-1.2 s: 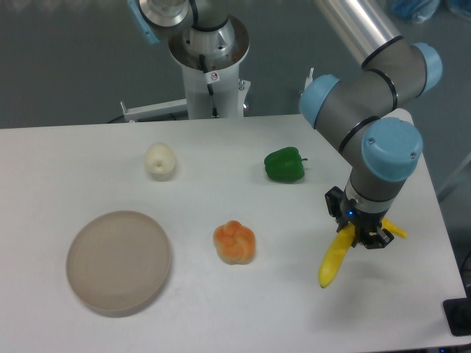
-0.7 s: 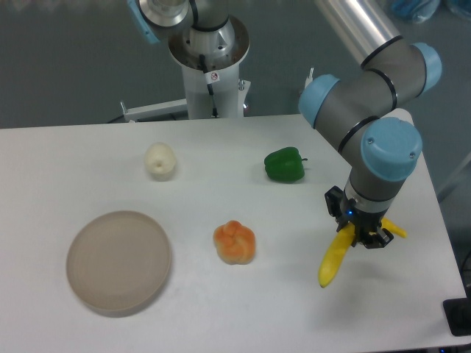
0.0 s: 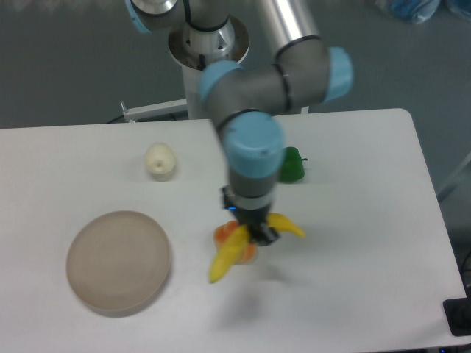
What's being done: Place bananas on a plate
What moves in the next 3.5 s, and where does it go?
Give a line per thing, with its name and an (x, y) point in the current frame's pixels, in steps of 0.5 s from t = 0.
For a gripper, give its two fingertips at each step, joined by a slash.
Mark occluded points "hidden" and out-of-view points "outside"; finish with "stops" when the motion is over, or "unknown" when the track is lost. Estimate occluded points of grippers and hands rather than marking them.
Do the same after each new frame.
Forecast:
yellow banana: (248, 240) (164, 249) (127, 249) (119, 253) (123, 259) stops
gripper: (249, 232)/(249, 232) (166, 243)/(166, 243) (130, 241)/(130, 241) (124, 246)/(121, 243) (133, 259)/(110, 230) (230, 264)/(194, 242) (352, 266)/(312, 240) (393, 267)/(354, 240)

